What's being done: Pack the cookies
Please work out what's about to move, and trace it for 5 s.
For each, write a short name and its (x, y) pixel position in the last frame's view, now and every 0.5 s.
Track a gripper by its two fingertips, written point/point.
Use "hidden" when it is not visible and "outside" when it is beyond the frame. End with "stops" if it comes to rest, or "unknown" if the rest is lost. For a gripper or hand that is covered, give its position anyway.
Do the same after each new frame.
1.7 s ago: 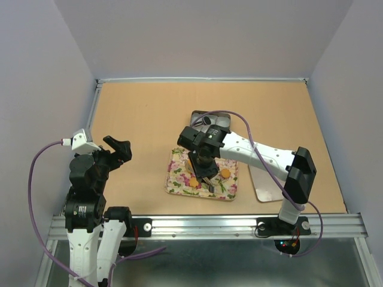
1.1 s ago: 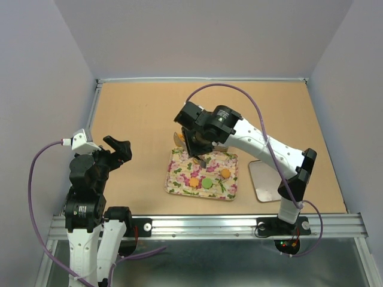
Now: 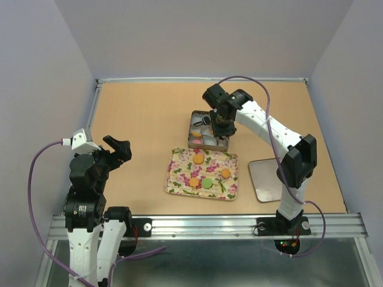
metal tongs: (218, 130) (216, 130) (216, 130) (219, 137) (214, 156) (210, 163) (208, 166) (199, 152) (203, 135) (213, 135) (215, 141)
round orange cookie: (198, 159) (198, 159) (198, 159) (198, 159) (198, 159) (198, 159) (198, 159) (188, 144) (193, 130) (205, 132) (208, 140)
robot's right gripper: (219, 138)/(225, 137) (217, 138)/(224, 137) (217, 135)/(225, 134) (219, 141)/(227, 140) (212, 164)/(221, 162) (210, 167)/(219, 165) (207, 172)/(216, 170) (204, 164)/(211, 162) (204, 136)/(211, 135) (216, 147)/(223, 145) (216, 148)/(225, 146)

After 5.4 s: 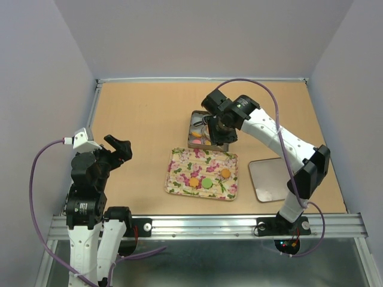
metal tongs: (214, 137) (211, 167) (206, 187) (204, 190) (204, 187) (203, 186) (203, 181) (212, 150) (220, 140) (228, 129) (231, 131)
orange fish-shaped cookie: (211, 127) (211, 127) (211, 127) (211, 127) (211, 127) (211, 127) (211, 127) hidden hidden (213, 118) (213, 118)
round orange cookie: (209, 142) hidden (209, 142) (209, 142) (209, 142) (209, 142) hidden hidden hidden (215, 132) (215, 132)
orange flower-shaped cookie: (194, 182) (194, 182) (194, 182) (194, 181) (193, 181) (192, 181) (192, 175) (202, 145) (212, 136) (222, 126) (225, 127)
square cookie tin with paper cups: (209, 130) (209, 130) (209, 130) (209, 130) (209, 130) (209, 130) (209, 130) (209, 130) (211, 126) (213, 122) (213, 121)
robot's right gripper: (215, 145)/(225, 143) (211, 164)/(221, 160) (205, 193)/(215, 188) (206, 196)/(215, 191) (203, 188)/(213, 183) (201, 192)/(211, 187) (204, 193)/(211, 189) (213, 155)/(220, 153) (225, 141)/(232, 140) (232, 131)/(239, 131) (232, 139)/(238, 138)

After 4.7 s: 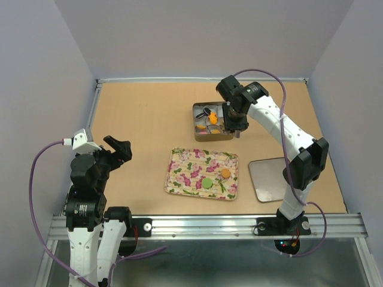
metal tongs: (230, 127) (231, 132) (232, 141) (231, 156) (234, 169) (237, 178) (236, 177) (225, 124) (230, 119) stops
round orange cookie: (226, 173) (226, 173) (226, 173) (226, 173) (226, 173) (226, 173) (226, 170) (214, 119) (223, 116) stops
robot's right gripper: (231, 132)/(237, 132) (232, 141)/(240, 140) (233, 139)/(242, 138) (231, 140)/(241, 139) (238, 177)/(249, 176) (239, 182)/(249, 181) (237, 181)/(244, 179) (228, 129)/(235, 129) (232, 123)/(239, 123) stops

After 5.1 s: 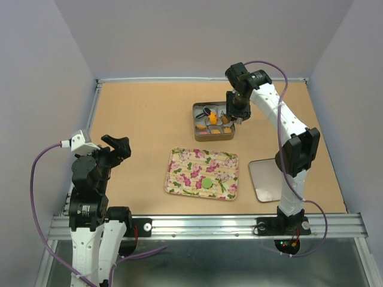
metal tongs: (231, 118) (218, 151) (218, 188) (216, 190) (215, 186) (216, 189) (218, 192) (217, 190) (211, 138) (222, 104) (225, 105)
round green cookie: (207, 183) (207, 183) (207, 183) (207, 182) hidden hidden hidden hidden (200, 110) (215, 98) (218, 104)
robot's right gripper: (231, 121)/(240, 121) (219, 154)/(229, 152) (218, 191)/(227, 187) (216, 193)/(226, 189) (216, 189)/(226, 184) (216, 192)/(227, 188) (216, 196)/(226, 192) (218, 198)/(225, 195) (201, 156)/(209, 154) (225, 107)/(231, 108) (228, 109)/(234, 110)

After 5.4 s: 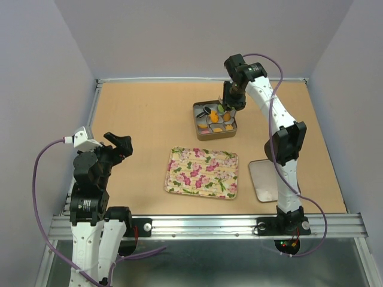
metal tongs: (227, 106) (247, 105) (270, 104) (273, 115) (272, 121) (270, 128) stops
square metal lid: (274, 179) (274, 179) (274, 179) (274, 179) (274, 179) (274, 179) (274, 179) (274, 179) (274, 179) (275, 182) (255, 139)
robot's left gripper: (112, 146)/(129, 136) (112, 146)/(129, 136) (113, 146)/(130, 136) (113, 146)/(130, 137) (113, 145)/(130, 137) (114, 146)/(131, 137) (114, 145)/(131, 137) (113, 146)/(131, 137) (112, 146)/(129, 137) (111, 146)/(128, 137) (107, 137)/(125, 128)
robot's right gripper: (227, 110)/(235, 111) (242, 101)/(251, 102) (269, 106)/(276, 108) (265, 140)/(273, 142) (264, 131)/(276, 135) (262, 131)/(278, 137) (250, 177)/(261, 181) (248, 186)/(259, 190) (250, 188)/(260, 191) (254, 186)/(254, 186) (248, 152)/(248, 152)

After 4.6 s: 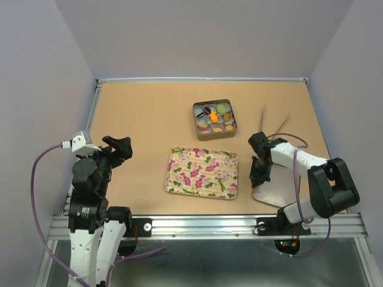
square metal lid: (276, 183) (252, 132) (225, 86) (204, 63) (196, 61) (193, 60) (193, 65) (189, 76) (185, 88) (192, 99) (194, 106)
robot's left gripper: (111, 146)/(128, 137) (106, 127)/(124, 118) (152, 82)/(160, 76) (166, 81)/(164, 76) (180, 82)/(177, 77) (176, 73)/(174, 70) (172, 71)/(170, 68) (168, 73)/(168, 72) (167, 85)/(167, 85) (177, 98)/(177, 97) (183, 104)/(183, 103)
robot's right gripper: (254, 186)/(254, 186) (245, 141)/(245, 141) (213, 77)/(213, 77) (218, 62)/(218, 62) (205, 60)/(205, 60) (208, 61)/(208, 61) (213, 77)/(204, 83) (222, 87)/(213, 94) (243, 80)/(242, 90) (242, 115)/(244, 119) (239, 119)/(241, 122)

